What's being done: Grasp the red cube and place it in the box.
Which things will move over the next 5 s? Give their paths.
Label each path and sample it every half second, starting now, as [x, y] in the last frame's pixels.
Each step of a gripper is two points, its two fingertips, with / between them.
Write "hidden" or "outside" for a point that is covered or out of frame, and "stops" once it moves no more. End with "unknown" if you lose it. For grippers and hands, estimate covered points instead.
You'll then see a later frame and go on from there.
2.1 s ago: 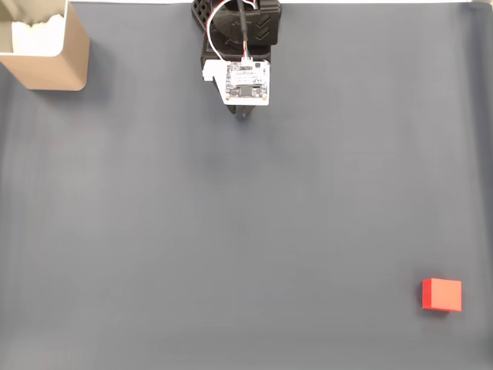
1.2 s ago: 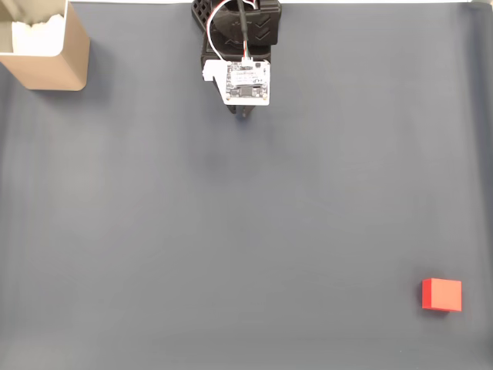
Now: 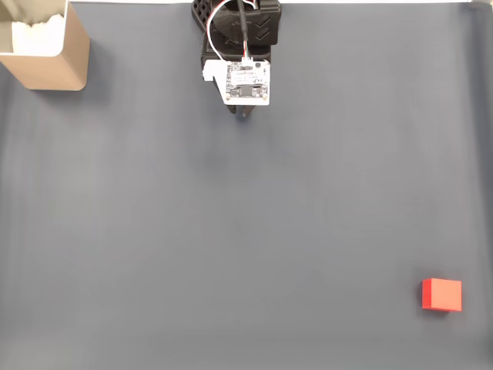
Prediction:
black gripper: [234, 113]/[245, 116] [234, 113]/[245, 116] [234, 113]/[245, 116] [234, 113]/[245, 116] [234, 113]/[245, 116] [235, 113]/[243, 116] [237, 127]/[244, 129] [261, 146]/[270, 147] [309, 169]/[319, 167] [365, 203]/[375, 201] [402, 243]/[417, 236]

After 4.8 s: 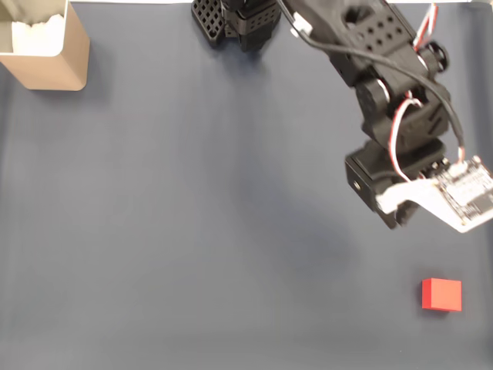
red cube: [442, 294] [442, 294] [442, 294] [443, 294] [443, 294] [443, 294] [445, 292] [449, 288] [451, 282] [453, 276] [453, 274]
black gripper: [393, 227]/[404, 224] [415, 267]/[436, 254] [424, 294]/[458, 271] [425, 304]/[462, 279] [424, 304]/[462, 280] [423, 305]/[461, 282] [429, 312]/[466, 286] [434, 309]/[468, 283] [436, 300]/[468, 275] [438, 292]/[468, 267] [436, 289]/[468, 265]

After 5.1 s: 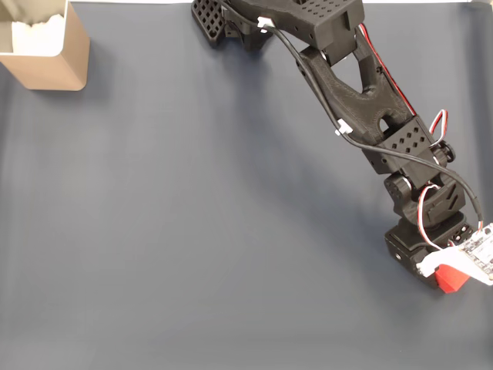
red cube: [453, 274] [454, 274] [454, 273] [456, 272] [456, 272] [455, 273] [455, 273] [454, 274] [450, 274] [442, 269] [420, 252]
black gripper: [436, 288]/[468, 265] [441, 288]/[470, 262] [443, 286]/[471, 260] [450, 292]/[475, 261] [448, 293]/[474, 261] [445, 291]/[472, 261] [443, 291]/[470, 261] [442, 290]/[468, 263] [438, 288]/[464, 265] [431, 282]/[457, 260] [406, 264]/[434, 245]

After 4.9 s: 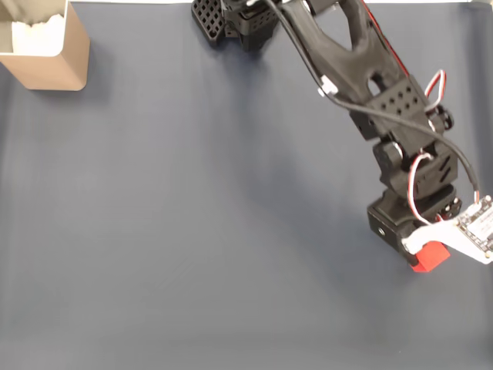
red cube: [428, 253] [385, 247] [252, 235] [130, 190] [55, 123] [23, 66] [20, 29] [22, 13] [23, 9] [22, 6] [19, 4]
black gripper: [415, 265]/[442, 246] [367, 259]/[402, 243] [232, 239]/[275, 241] [112, 183]/[152, 205] [40, 111]/[66, 143] [10, 53]/[24, 86] [8, 15]/[16, 49] [9, 0]/[15, 30] [10, 0]/[14, 23] [9, 0]/[12, 17] [7, 0]/[8, 16]

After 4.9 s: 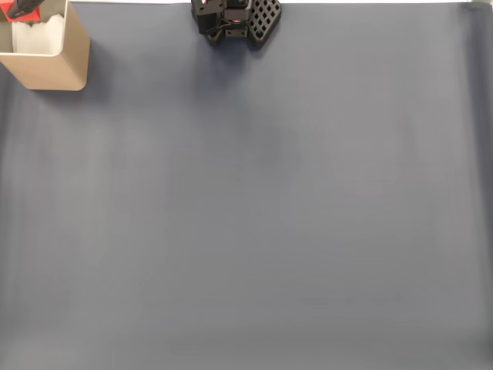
red cube: [19, 5] [18, 4] [31, 21] [44, 39] [47, 42] [47, 42] [47, 42] hidden [47, 42] stops
black gripper: [7, 0]/[8, 16] [5, 0]/[7, 15] [5, 0]/[9, 29] [5, 0]/[10, 42] [1, 0]/[4, 27] outside [0, 18]/[0, 31] [20, 101]/[26, 110] [87, 170]/[95, 176] [159, 184]/[168, 188] [229, 186]/[239, 187]

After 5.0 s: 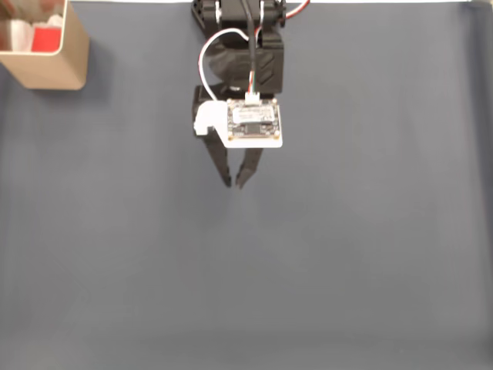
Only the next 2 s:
black gripper: [229, 186]/[239, 187] [237, 162]/[246, 163] [239, 148]/[247, 150] [238, 125]/[245, 128] [236, 113]/[243, 116]

